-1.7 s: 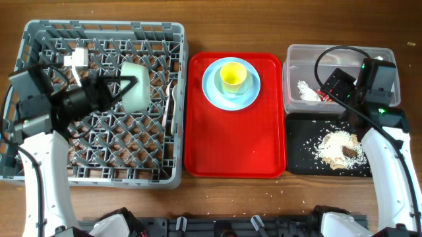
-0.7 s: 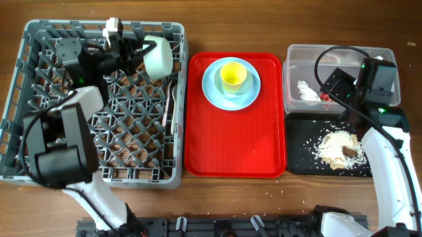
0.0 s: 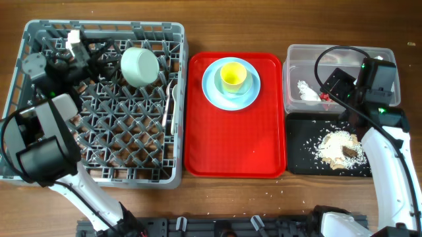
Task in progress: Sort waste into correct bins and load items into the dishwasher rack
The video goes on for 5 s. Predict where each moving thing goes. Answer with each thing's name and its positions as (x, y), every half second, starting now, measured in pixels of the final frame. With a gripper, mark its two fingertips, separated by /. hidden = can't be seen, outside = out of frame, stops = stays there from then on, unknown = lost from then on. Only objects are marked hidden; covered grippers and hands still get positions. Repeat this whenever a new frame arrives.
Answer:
robot's left gripper: (124, 58)/(115, 42) (108, 46)/(99, 35) (135, 3)/outside (172, 39)/(183, 38) (135, 56)/(135, 56) (131, 57)/(131, 57) (129, 59)/(129, 59) (136, 49)/(136, 49) (227, 61)/(232, 61) (244, 69)/(252, 71) (244, 55)/(253, 58)

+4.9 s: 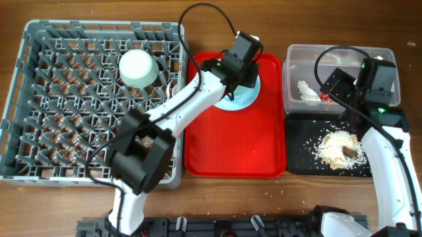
yellow cup: hidden hidden hidden hidden hidden (156, 80) (155, 85) (154, 90) (151, 96) (145, 103) (144, 106)
robot's left gripper: (243, 66)/(252, 68) (240, 65)/(248, 67) (236, 74)/(242, 76) (232, 71)/(232, 71) (153, 57)/(154, 57) (154, 72)/(154, 72) (153, 90)/(153, 90) (153, 89)/(153, 89) (143, 96)/(143, 94) (128, 115)/(138, 95) (150, 82)/(150, 82)

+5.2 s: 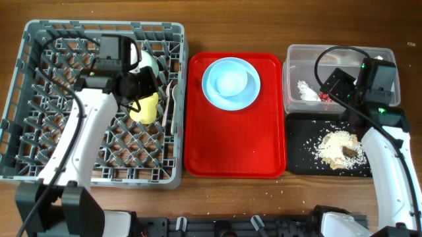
yellow cup: (144, 107) (142, 113) (142, 115) hidden hidden hidden hidden (145, 114) (145, 114) (146, 110) (146, 109)
robot's left gripper: (150, 85)/(151, 85) (142, 102)/(142, 102) (143, 108)/(145, 107) (174, 122)/(176, 121) (178, 114)/(179, 114) (179, 117)/(179, 117) (155, 103)/(179, 101) (129, 105)/(157, 100) (133, 108)/(157, 105) (140, 106)/(155, 104) (170, 80)/(190, 79)

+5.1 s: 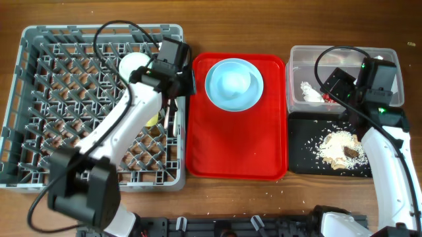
light blue bowl: (231, 80) (231, 80) (231, 80) (231, 80) (231, 80) (231, 80) (187, 123) (161, 152) (160, 157) stops
light blue plate: (233, 85) (233, 85) (233, 85) (233, 85) (233, 85) (233, 85) (233, 85) (233, 85) (233, 85) (240, 96) (250, 113)
robot's left gripper: (173, 83)/(190, 82) (180, 94)/(183, 94) (178, 77)/(189, 77) (246, 81)/(257, 84) (243, 87)/(249, 89) (239, 86)/(239, 86) (177, 133)/(177, 133) (144, 141)/(146, 130) (138, 104)/(164, 96) (216, 96)/(245, 95) (241, 115)/(241, 115)

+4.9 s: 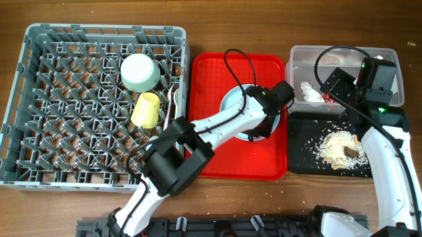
light blue plate: (250, 113) (250, 113) (248, 112) (202, 99) (155, 86) (109, 73) (102, 77) (107, 93) (107, 99) (104, 103) (104, 105)
robot's left gripper: (253, 130)/(253, 130) (212, 99)/(221, 98) (219, 105)/(226, 106) (216, 101)/(216, 101) (101, 75)/(101, 75) (96, 56)/(96, 56) (81, 56)/(81, 56) (97, 78)/(98, 78) (80, 51)/(120, 52) (103, 35)/(146, 31) (103, 35)/(146, 31)

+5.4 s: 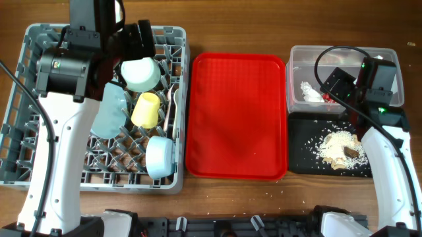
robot's left gripper: (103, 35)/(146, 31) (103, 37)/(146, 33) (103, 37)/(146, 33) (104, 37)/(147, 33) (104, 37)/(147, 33) (104, 37)/(147, 33) (104, 37)/(147, 33) (56, 96)/(108, 89) (83, 122)/(124, 119) (101, 118)/(137, 118) (111, 125)/(145, 124)
robot's right gripper: (332, 78)/(362, 96) (332, 78)/(362, 96) (354, 88)/(394, 99) (329, 111)/(362, 114) (302, 120)/(338, 120) stops

